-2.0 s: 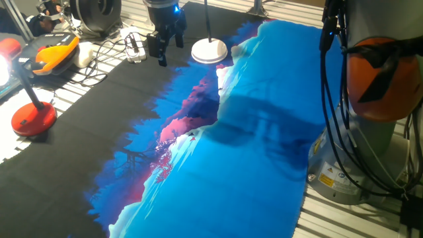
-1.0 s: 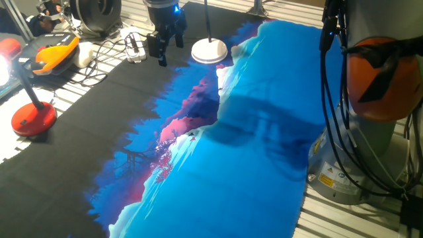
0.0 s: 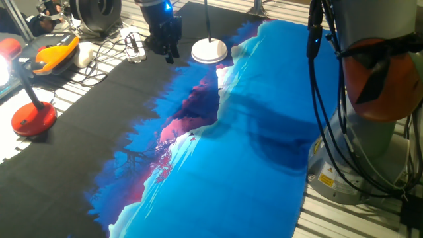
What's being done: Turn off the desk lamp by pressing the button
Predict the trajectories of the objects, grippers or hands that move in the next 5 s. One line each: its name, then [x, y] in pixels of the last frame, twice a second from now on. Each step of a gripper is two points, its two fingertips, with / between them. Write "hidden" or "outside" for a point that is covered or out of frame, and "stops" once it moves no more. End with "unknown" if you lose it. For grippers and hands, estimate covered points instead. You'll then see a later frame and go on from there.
gripper: [170, 62]/[176, 57] [173, 59]/[173, 59] [173, 59]/[173, 59] [173, 60]/[173, 60] [173, 59]/[173, 59] [173, 59]/[173, 59] [173, 59]/[173, 59] [177, 56]/[177, 56] [185, 50]/[185, 50] [193, 47]/[193, 47] [199, 42]/[199, 42]

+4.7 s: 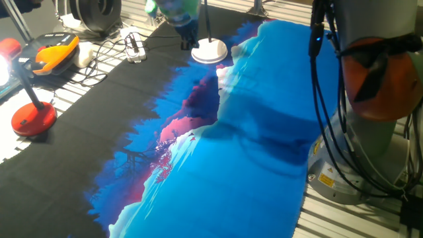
gripper: [197, 47]/[197, 47] [200, 42]/[200, 42] [200, 41]/[200, 41] [203, 42]/[203, 42] [209, 44]/[209, 44] [211, 46]/[211, 46] [213, 47]/[213, 47] [214, 48]/[214, 48] stops

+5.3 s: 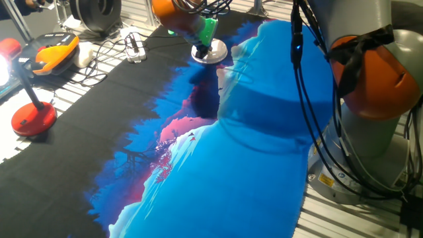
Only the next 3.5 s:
gripper: [211, 50]/[211, 50] [210, 51]/[210, 51] [210, 53]/[210, 53] [209, 52]/[209, 52] [207, 57]/[207, 57] [205, 65]/[205, 65] [204, 71]/[204, 71] [203, 72]/[203, 72]

